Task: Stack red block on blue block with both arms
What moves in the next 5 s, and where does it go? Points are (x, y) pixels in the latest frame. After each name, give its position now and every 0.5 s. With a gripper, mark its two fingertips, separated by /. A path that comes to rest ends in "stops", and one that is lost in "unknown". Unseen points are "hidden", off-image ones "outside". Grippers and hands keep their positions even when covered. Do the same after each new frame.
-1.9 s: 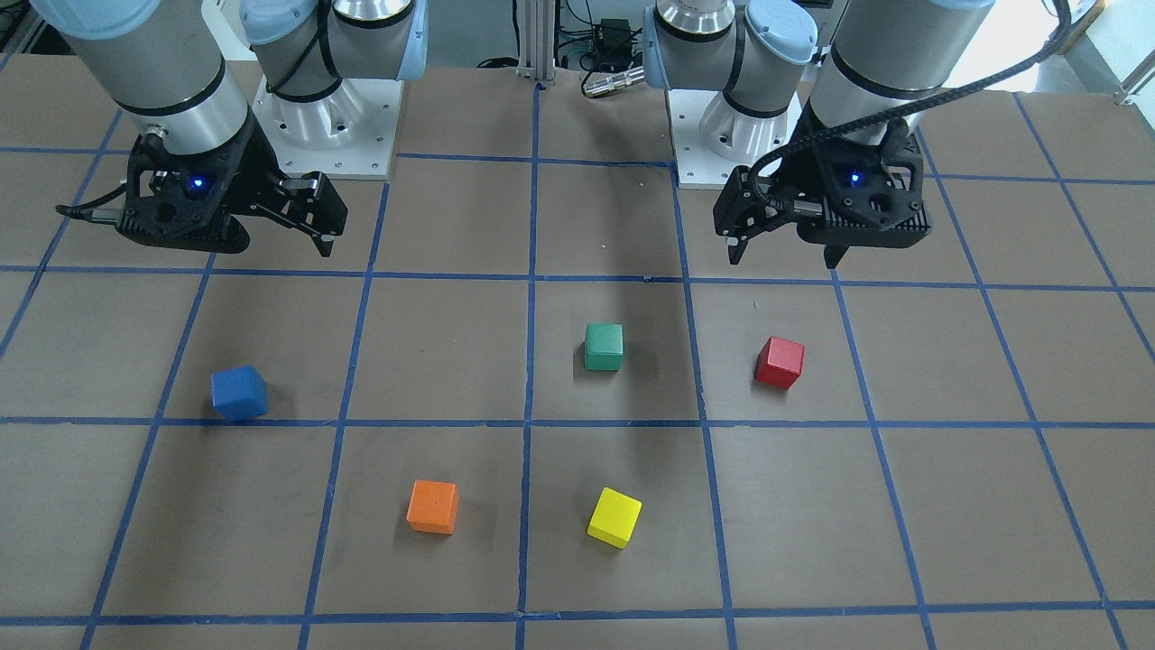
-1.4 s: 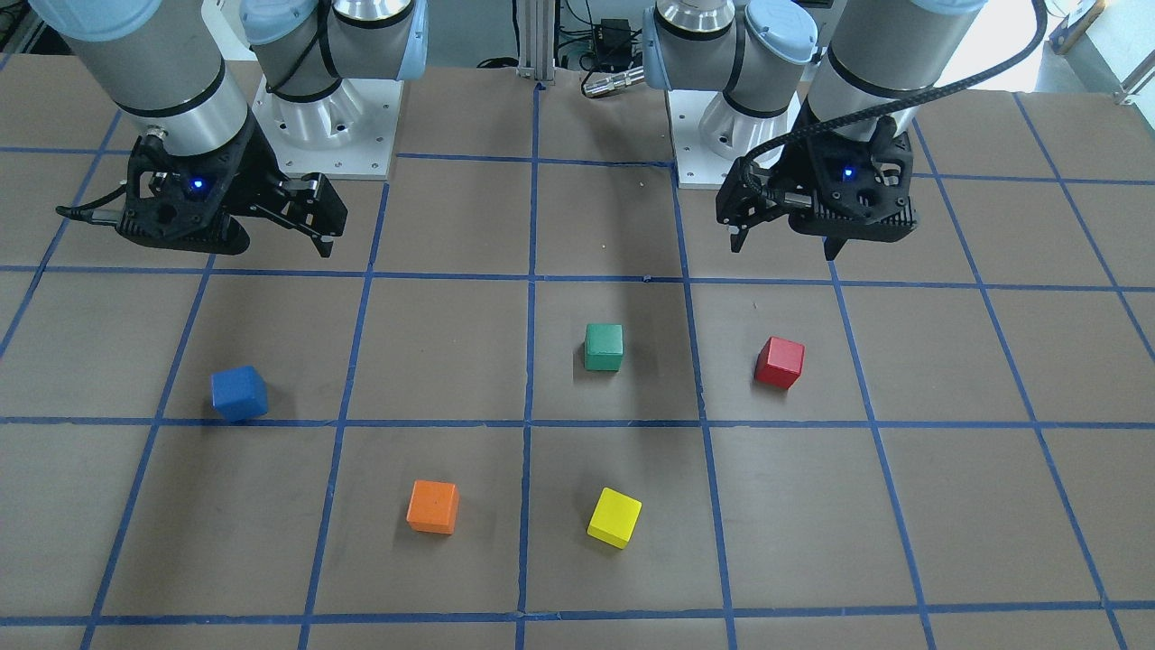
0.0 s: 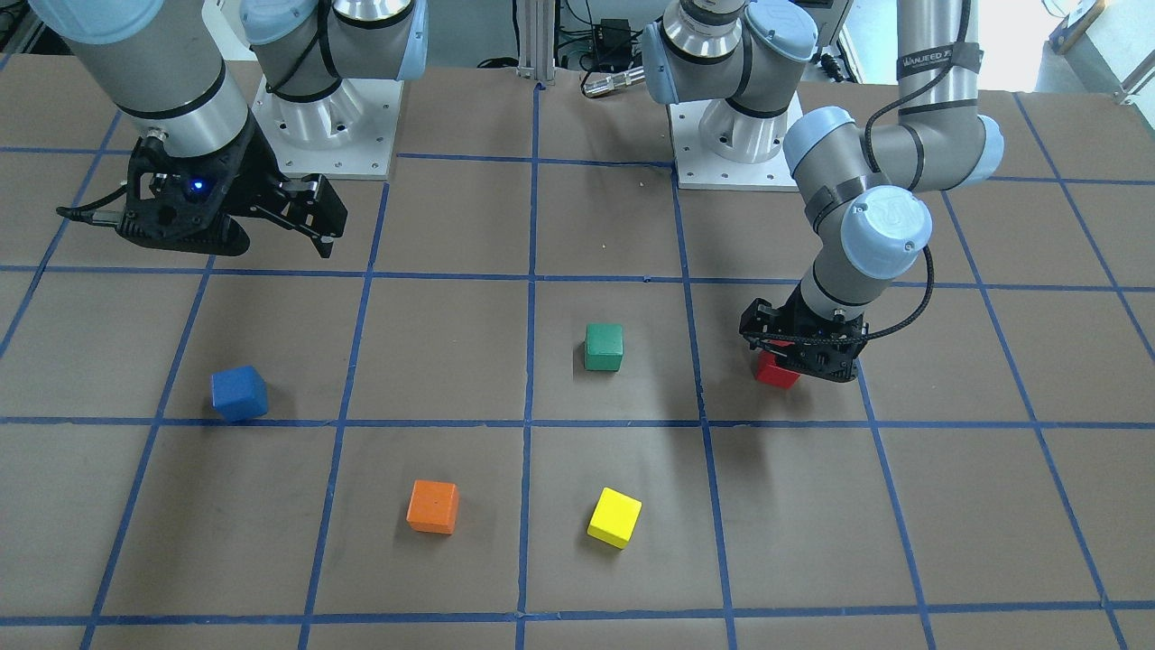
red block: (780, 363) (749, 376) (717, 389) (695, 399) hidden hidden (527, 422) stops
robot's left gripper: (816, 358)/(755, 343) (806, 367)/(753, 354) (781, 381)/(745, 374) (679, 397)/(638, 393) (565, 400)/(525, 395) (549, 421)/(512, 416) (582, 429)/(515, 419) (716, 376)/(638, 359) (789, 269)/(707, 252) (810, 254)/(726, 247) (815, 255)/(731, 250)
robot's right gripper: (326, 251)/(240, 243) (326, 251)/(240, 243) (326, 251)/(240, 243) (329, 251)/(244, 243) (327, 253)/(242, 245) (325, 254)/(241, 246) (324, 253)/(239, 244) (327, 254)/(243, 245) (383, 292)/(300, 288) (469, 353)/(390, 351) (528, 391)/(456, 388)

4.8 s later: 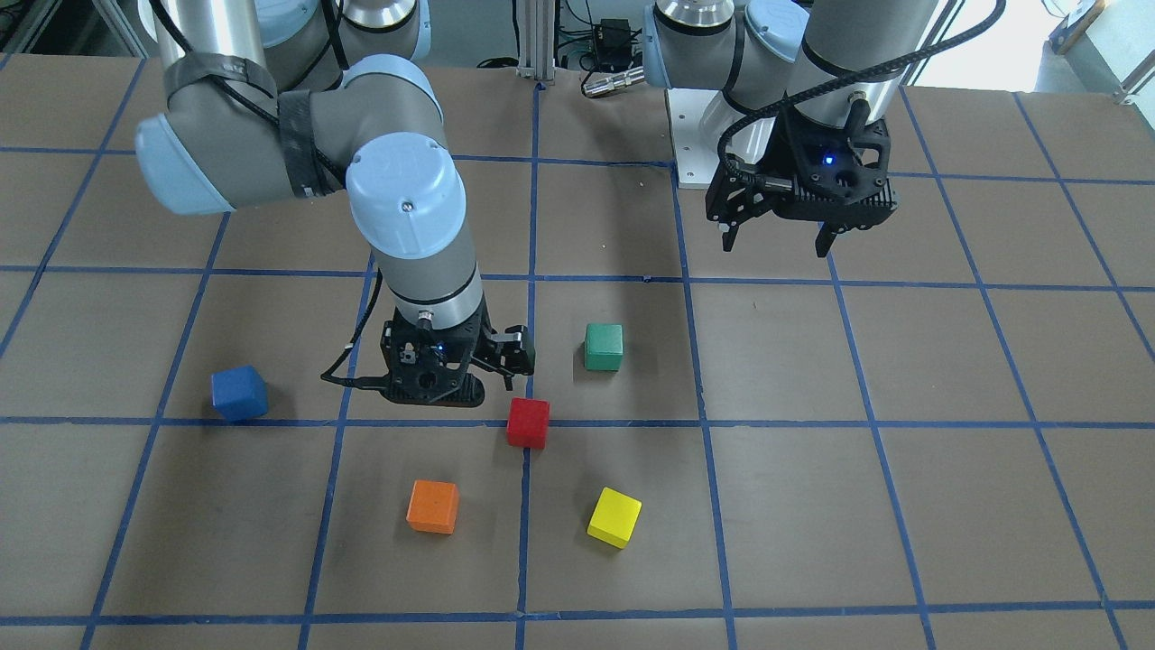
red block: (527, 422) (527, 422) (527, 422) (527, 422) (453, 407) (379, 391) (311, 379) (262, 380) (217, 381) stops
robot's right gripper: (506, 380)/(431, 376) (540, 401)/(470, 400) (563, 411)/(497, 412) (565, 414)/(504, 415) (546, 416)/(507, 416) (441, 392)/(397, 389) (327, 366)/(281, 368) (255, 363)/(210, 372) (239, 369)/(195, 378) (244, 365)/(201, 374) (249, 364)/(206, 372)

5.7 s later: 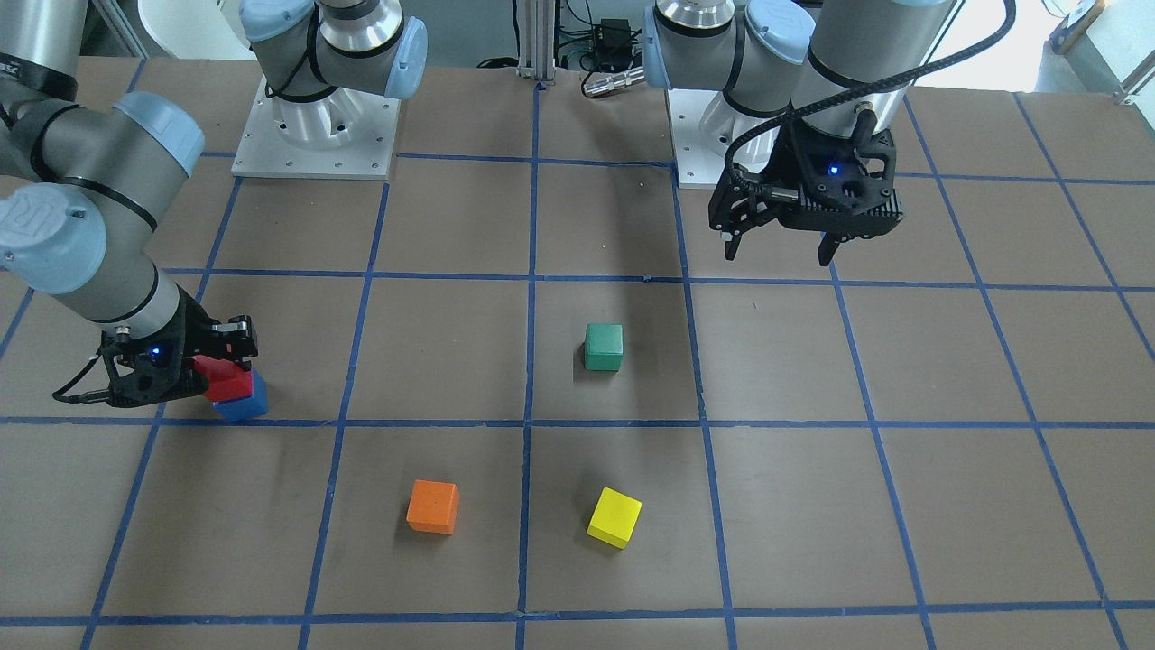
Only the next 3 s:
robot's right gripper: (247, 365)/(205, 373) (248, 364)/(206, 372) (255, 356)/(185, 368) (246, 303)/(168, 309) (276, 237)/(189, 238) (308, 228)/(219, 220) (333, 226)/(246, 213)

